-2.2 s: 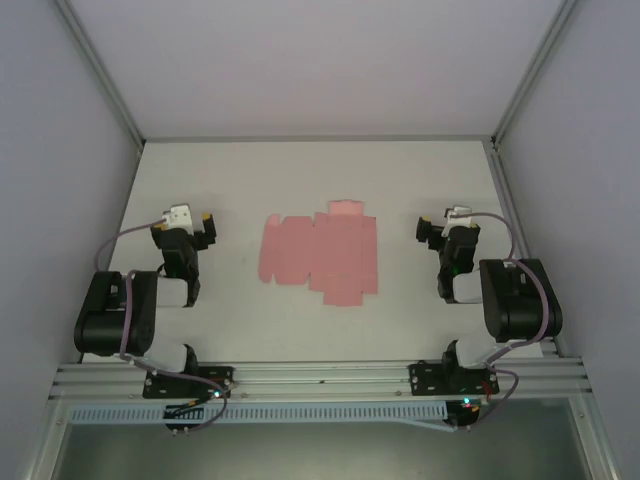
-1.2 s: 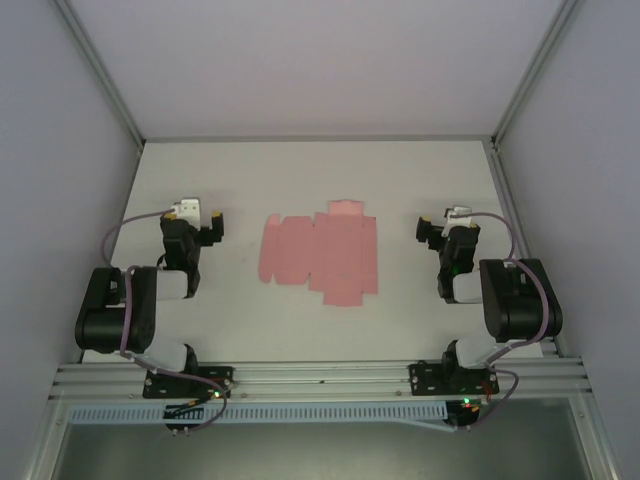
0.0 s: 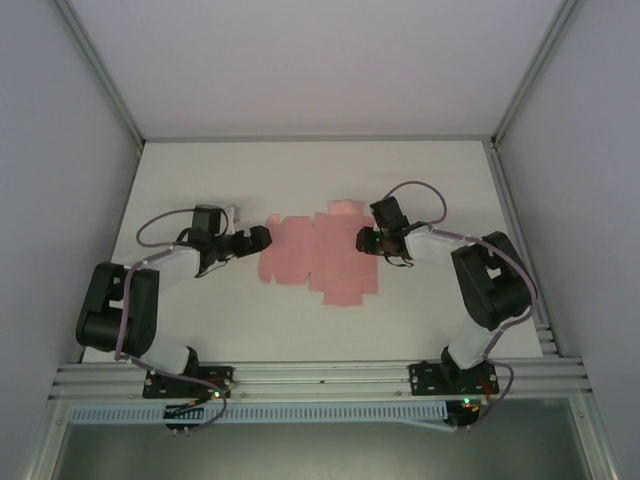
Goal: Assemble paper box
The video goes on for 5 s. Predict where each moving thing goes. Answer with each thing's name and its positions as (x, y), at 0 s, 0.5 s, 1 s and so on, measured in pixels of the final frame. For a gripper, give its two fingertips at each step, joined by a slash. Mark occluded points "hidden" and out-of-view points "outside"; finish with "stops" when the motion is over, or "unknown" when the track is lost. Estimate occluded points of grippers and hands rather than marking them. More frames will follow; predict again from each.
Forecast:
pink paper box: (322, 251) (324, 249) (331, 241) (333, 233) (339, 232) (341, 232) (335, 234) (331, 222) (329, 182) (328, 172) (326, 170)
robot's left gripper: (244, 244)/(269, 235) (259, 251)/(283, 244) (283, 244)/(300, 238) (296, 228)/(305, 225) (323, 223)/(330, 221) (328, 223)/(340, 224) (311, 216)/(320, 217) (301, 207)/(301, 208) (283, 172)/(283, 172) (283, 175)/(283, 176) (277, 169)/(278, 170)
robot's right gripper: (360, 240)/(371, 241) (363, 240)/(371, 242) (362, 240)/(369, 241) (360, 241)/(367, 242) (359, 242)/(366, 244) (358, 243)/(366, 244) (361, 246)/(370, 247) (362, 231)/(379, 233) (388, 210)/(406, 215) (375, 191)/(381, 189) (373, 189)/(373, 189)

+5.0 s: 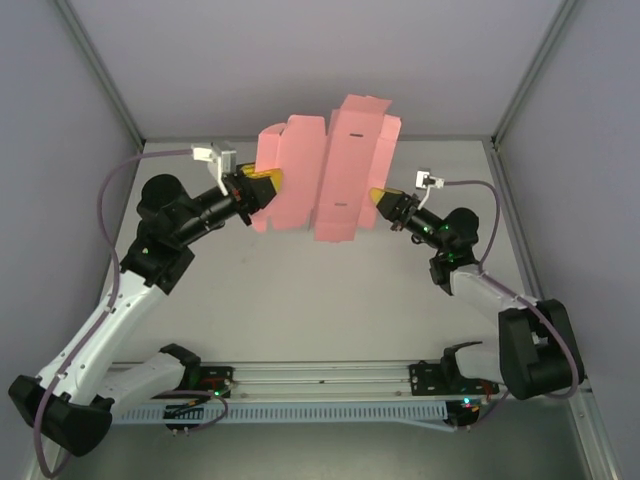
pink paper box: (326, 170) (320, 203) (316, 253) (319, 256) (319, 256) (318, 256) (314, 254) (311, 248) stops
robot's left gripper: (275, 167)/(279, 170) (204, 215)/(241, 206) (224, 210)/(259, 204) (256, 181)/(288, 183) (270, 191)/(300, 200) (278, 197)/(309, 206) (269, 201)/(302, 204) (217, 222)/(247, 214) (239, 226)/(264, 219) (264, 225)/(285, 225) (266, 230)/(293, 231)
robot's right gripper: (372, 190)/(372, 189) (363, 240)/(363, 240) (355, 224)/(355, 224) (351, 222)/(351, 222) (352, 221)/(352, 221) (350, 221)/(350, 221) (349, 223)/(349, 223) (355, 219)/(355, 219) (352, 219)/(352, 219) stops

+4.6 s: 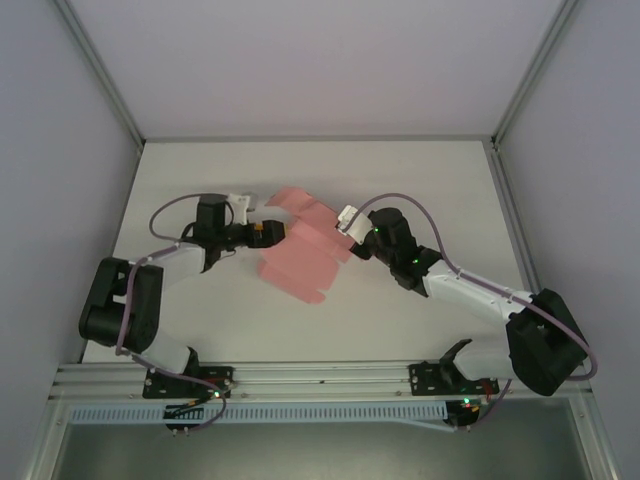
pink paper box: (308, 243) (312, 246) (319, 251) (328, 255) (327, 247) (326, 241) (327, 244) (328, 247) (332, 253) stops
robot's left gripper: (266, 226)/(288, 226) (265, 230)/(292, 231) (239, 229)/(270, 227) (228, 230)/(260, 226) (220, 232)/(250, 225) (236, 218)/(262, 208) (261, 210)/(279, 207) (284, 222)/(296, 226) (290, 232)/(300, 238) (305, 229)/(313, 236) (304, 224)/(309, 228)
robot's right gripper: (350, 220)/(350, 220) (350, 222)/(350, 222) (352, 213)/(352, 212) (345, 217)/(345, 217) (345, 212)/(345, 212) (343, 208)/(343, 208) (343, 211)/(343, 211) (343, 212)/(343, 212) (345, 218)/(345, 218) stops

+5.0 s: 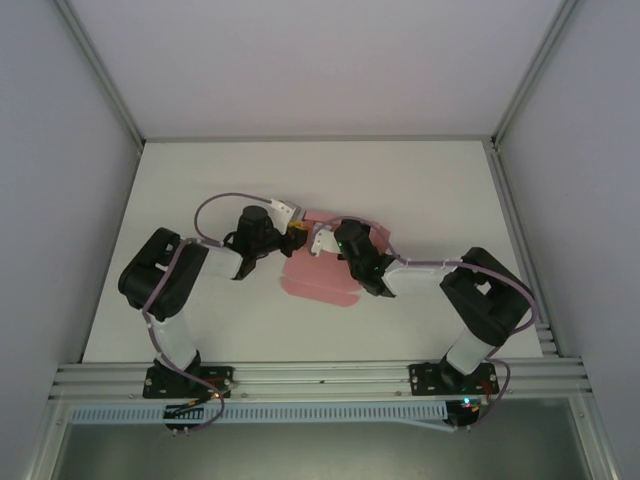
pink paper box: (331, 256) (328, 257) (326, 255) (327, 256) (326, 256) (316, 250) (308, 242) (307, 244) (311, 246) (315, 247) (316, 247)
robot's left gripper: (304, 224)/(310, 227) (305, 222)/(306, 222) (302, 220)/(302, 220) (290, 222)/(302, 224) (296, 222)/(303, 223) (286, 223)/(286, 223) (277, 213)/(277, 213) (278, 215)/(278, 215) (287, 217)/(287, 217) stops
robot's right gripper: (345, 221)/(345, 220) (345, 222)/(345, 221) (341, 222)/(341, 222) (340, 223)/(340, 223) (340, 223)/(340, 223) (341, 234)/(347, 222) (356, 195)/(395, 174) (346, 207)/(380, 190) (338, 212)/(371, 201) (358, 218)/(392, 215) (376, 247)/(411, 248)

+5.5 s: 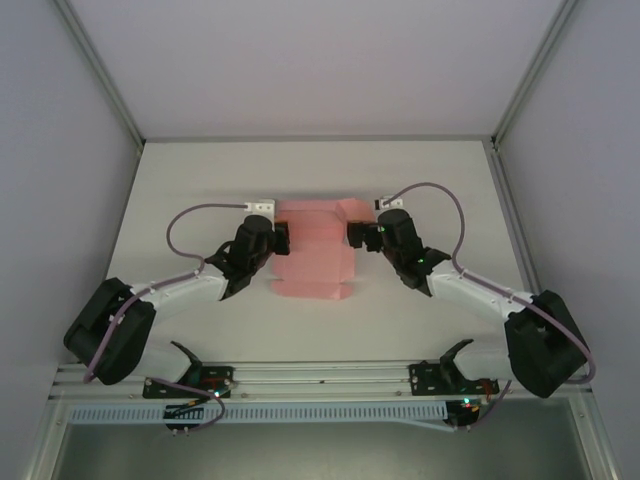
robot's left gripper: (284, 221)/(284, 221) (286, 223)/(286, 223) (280, 221)/(280, 221) (282, 220)/(282, 220) (283, 221)/(283, 221) (284, 222)/(284, 222) (285, 225)/(285, 225) (286, 226)/(286, 226) (288, 219)/(288, 219) (296, 217)/(296, 217) (299, 218)/(299, 218)
robot's right gripper: (355, 221)/(390, 218) (334, 226)/(368, 219) (359, 225)/(394, 221) (399, 215)/(431, 223) (358, 217)/(377, 215) (336, 234)/(349, 226) (328, 231)/(343, 221) (333, 219)/(339, 216) (350, 204)/(351, 204) (361, 205)/(363, 205) (362, 209)/(363, 209)

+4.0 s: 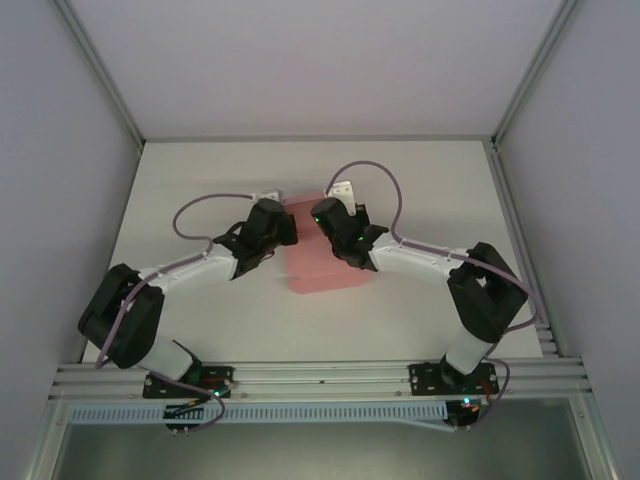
pink paper box: (323, 243) (322, 245) (321, 246) (320, 248) (310, 241) (304, 246) (299, 251) (295, 256) stops
robot's left gripper: (288, 219)/(288, 219) (296, 217)/(296, 217) (299, 218)/(299, 218) (293, 220)/(293, 220) (279, 217)/(279, 217) (295, 207)/(295, 207) (305, 228)/(305, 229) (317, 237)/(315, 248) (328, 200)/(329, 237) (229, 178)/(267, 186) (214, 199)/(252, 197)
robot's right gripper: (350, 204)/(351, 204) (362, 205)/(363, 205) (362, 209)/(363, 209) (345, 214)/(362, 210) (328, 224)/(359, 209) (379, 220)/(413, 222) (402, 229)/(438, 238) (404, 236)/(439, 245) (394, 242)/(430, 247) (333, 237)/(363, 225) (306, 245)/(321, 234)

